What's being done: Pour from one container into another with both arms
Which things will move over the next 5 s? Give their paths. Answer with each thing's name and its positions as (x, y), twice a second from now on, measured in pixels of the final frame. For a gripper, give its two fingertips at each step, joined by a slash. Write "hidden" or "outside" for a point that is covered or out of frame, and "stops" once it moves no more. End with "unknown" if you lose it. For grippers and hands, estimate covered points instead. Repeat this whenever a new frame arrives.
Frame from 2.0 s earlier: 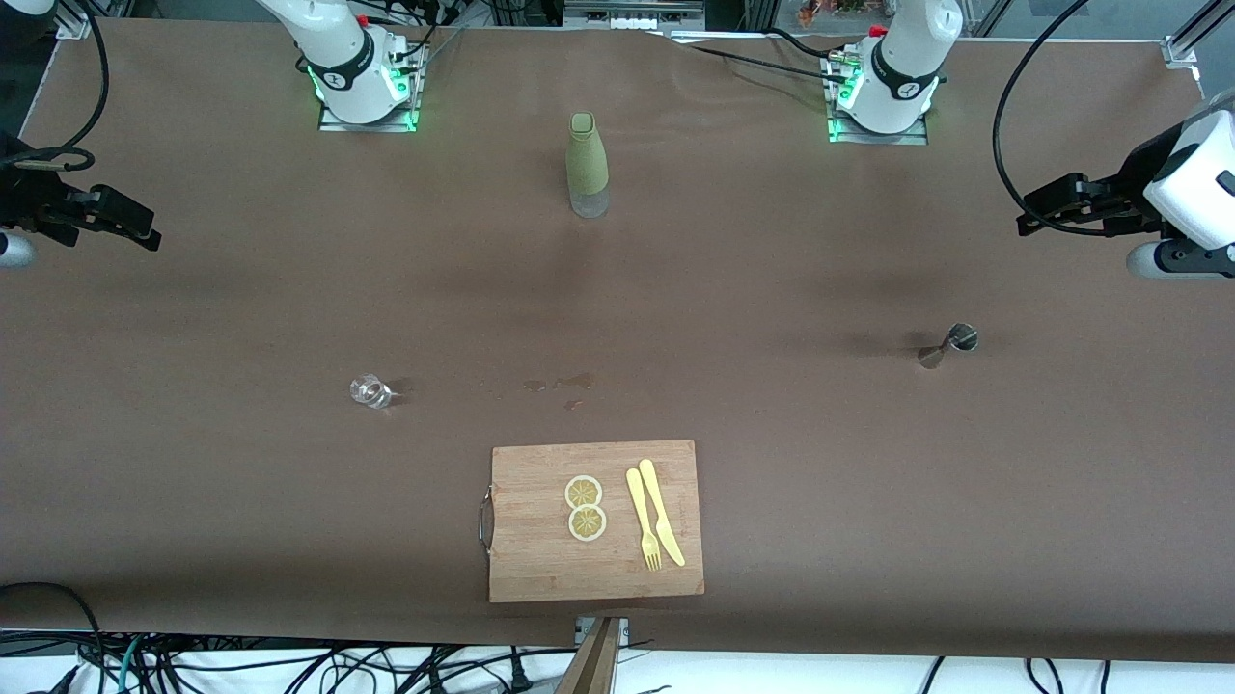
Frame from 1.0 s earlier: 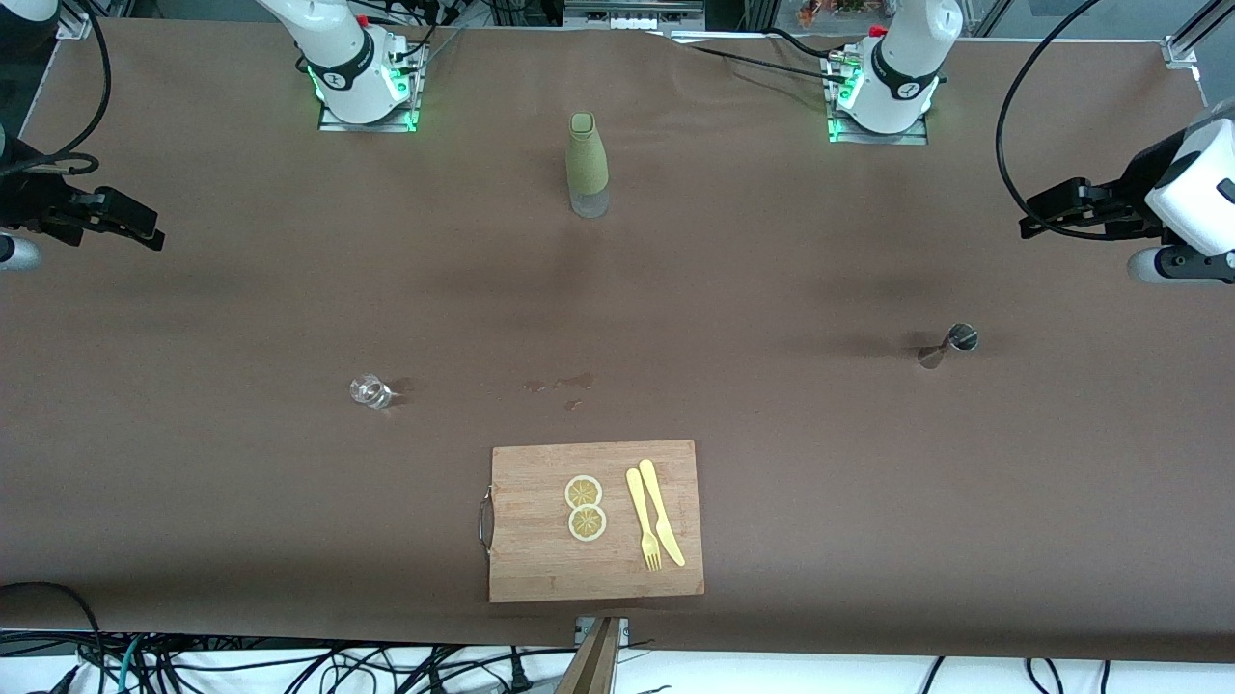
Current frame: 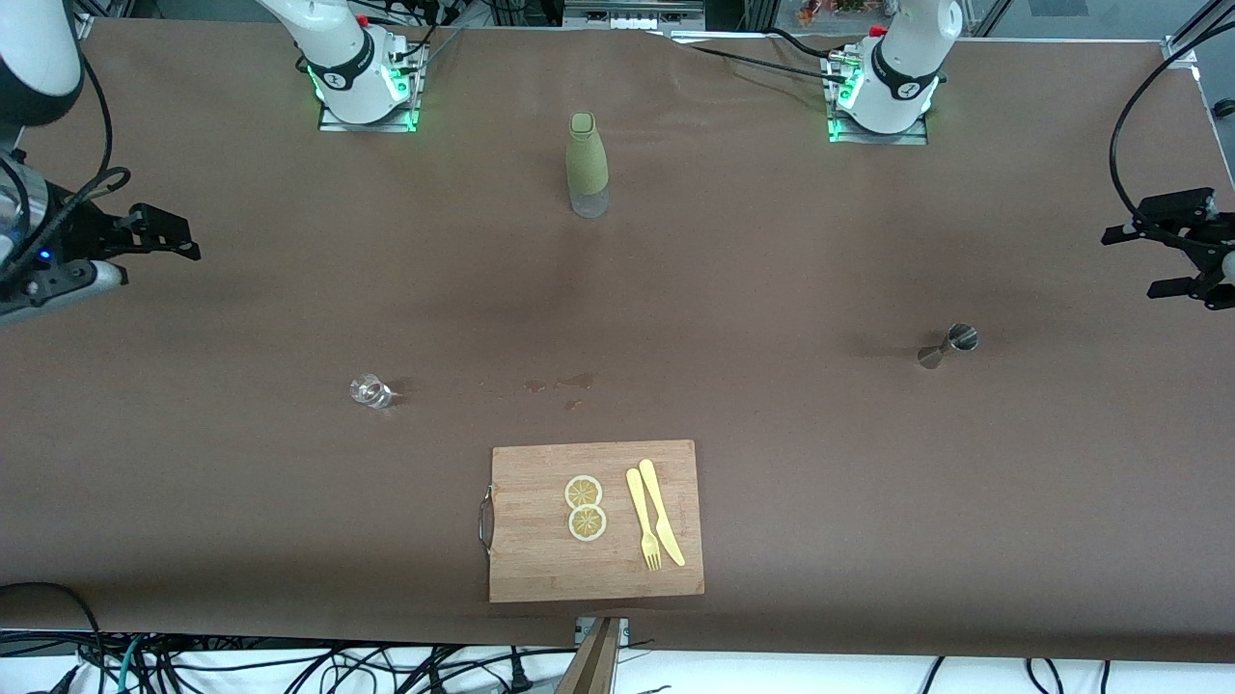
small clear glass: (370, 391) (370, 391) (370, 391) (370, 391) (370, 391) (370, 391) (370, 391) (370, 391) (370, 391) (374, 390) (397, 393)
robot's left gripper: (1105, 239)/(1148, 287) (1100, 259)/(1116, 318) (1075, 290)/(1073, 348) (1021, 304)/(1016, 358) (986, 317)/(987, 368) (961, 323)/(965, 372) (946, 325)/(948, 374) (939, 326)/(941, 372) (935, 330)/(937, 367) (933, 339)/(934, 357) (933, 341)/(934, 353)
robot's right gripper: (125, 276)/(192, 254) (163, 318)/(201, 274) (222, 360)/(236, 307) (279, 407)/(286, 353) (319, 426)/(330, 375) (362, 416)/(373, 367) (378, 416)/(389, 368) (387, 418)/(398, 370) (396, 408)/(402, 382) (400, 398)/(402, 392) (423, 398)/(425, 391)

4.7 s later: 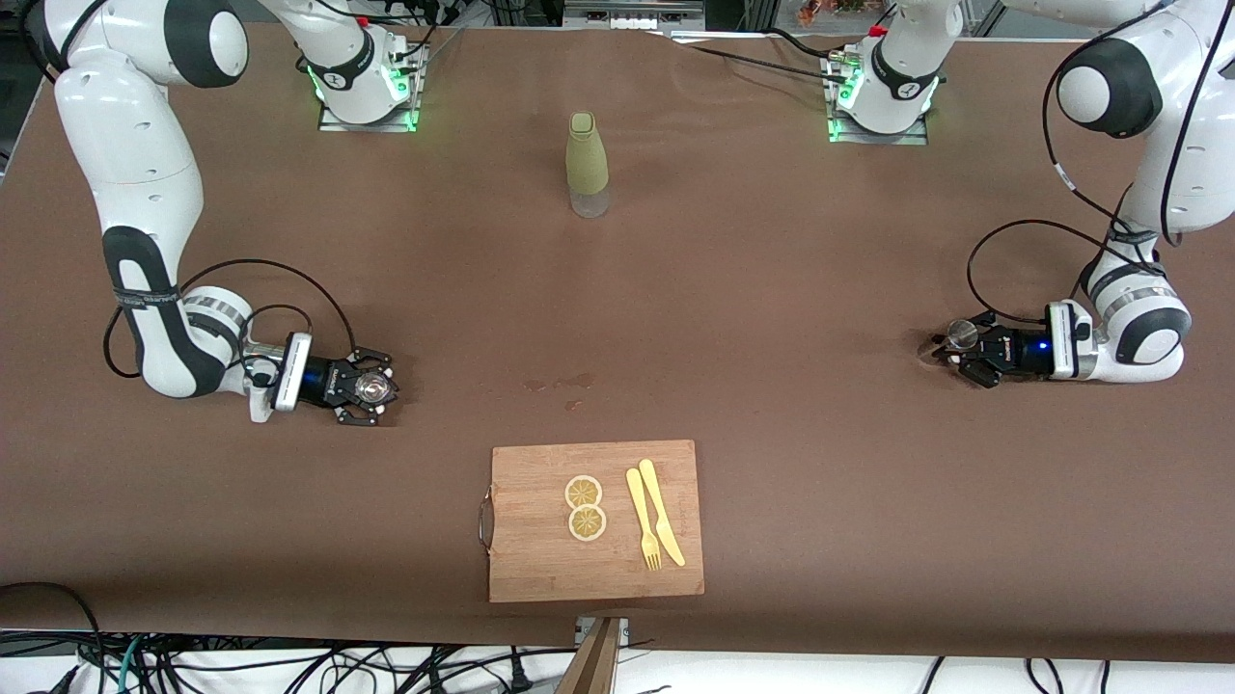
small clear glass: (376, 389) (411, 395) (464, 392) (519, 388) (572, 378) (610, 360) (619, 350) (633, 346) (638, 348) stops
metal jigger: (947, 345) (946, 345) (908, 352) (867, 360) (803, 365) (713, 366) (666, 364) stops
robot's left gripper: (933, 341)/(934, 354) (933, 341)/(934, 353) (920, 344)/(920, 357) (879, 355)/(879, 368) (795, 363)/(794, 376) (711, 364)/(709, 377) (666, 358)/(665, 371) (643, 352)/(642, 365) stops
robot's right gripper: (404, 398)/(406, 391) (441, 401)/(442, 394) (514, 395)/(514, 388) (553, 397)/(553, 389) (597, 383)/(598, 375) (633, 362)/(633, 354) (636, 357)/(636, 349) stops

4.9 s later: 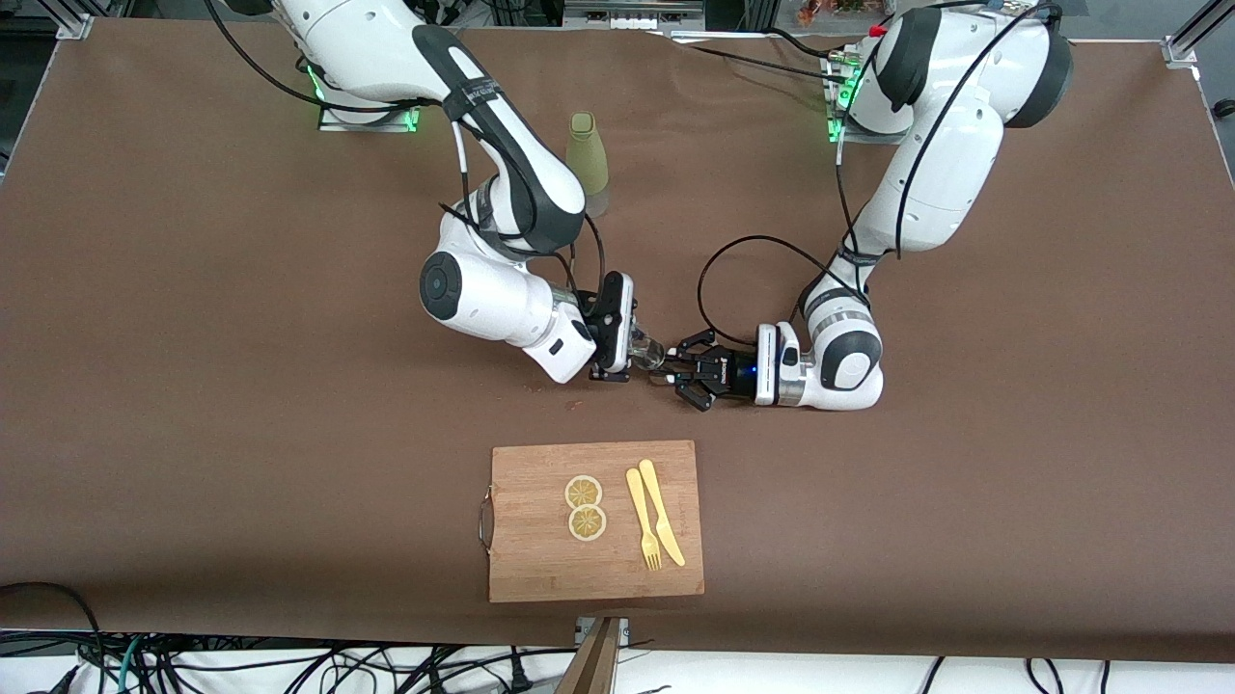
small clear glass: (645, 351) (644, 351) (640, 349) (630, 346) (615, 344) (544, 368) (441, 381) (339, 393) (315, 373) (319, 365) (320, 361)
metal jigger: (658, 364) (658, 364) (658, 364) (659, 365) (663, 367) (716, 370) (785, 359) (854, 349) (883, 345) stops
robot's left gripper: (651, 359)/(650, 372) (651, 359)/(650, 372) (651, 359)/(650, 372) (652, 360)/(651, 373) (667, 364)/(666, 376) (718, 367)/(717, 379) (791, 358)/(790, 371) (854, 346)/(853, 358) (883, 343)/(883, 355) stops
robot's right gripper: (639, 351)/(639, 344) (639, 351)/(640, 344) (643, 351)/(645, 344) (648, 351)/(650, 343) (636, 353)/(637, 345) (567, 374)/(567, 366) (479, 388)/(479, 380) (375, 397)/(375, 390) (350, 376)/(350, 369) (352, 368)/(353, 361) (350, 376)/(350, 351)

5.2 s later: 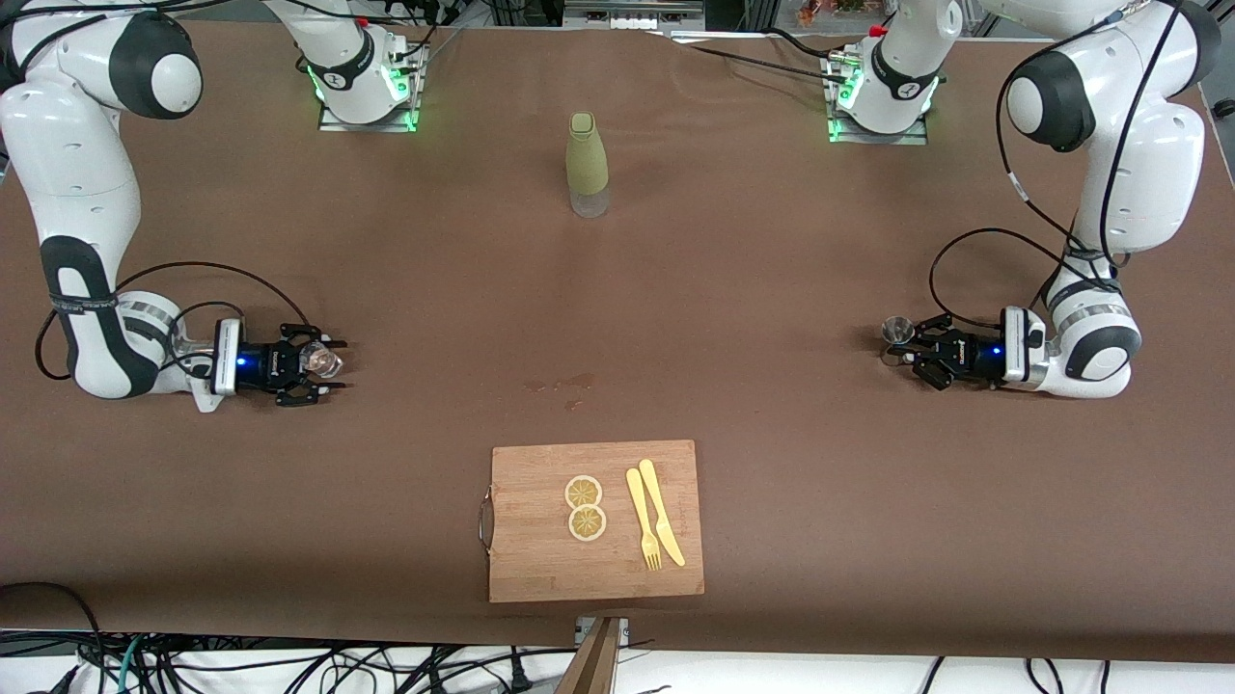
robot's left gripper: (889, 339)/(889, 350) (893, 340)/(893, 351) (898, 340)/(898, 352) (905, 339)/(904, 366) (954, 345)/(952, 396) (998, 344)/(996, 397) (1032, 320)/(1052, 364) (1059, 296)/(1115, 346) (1047, 283)/(1118, 307) (1005, 256)/(1083, 267) (1014, 264)/(1096, 270)
robot's right gripper: (343, 382)/(344, 345) (299, 377)/(301, 328) (240, 373)/(240, 320) (196, 354)/(201, 304) (140, 311)/(168, 270) (84, 249)/(140, 228) (99, 225)/(169, 223) (76, 235)/(149, 235) (57, 234)/(133, 236) stops

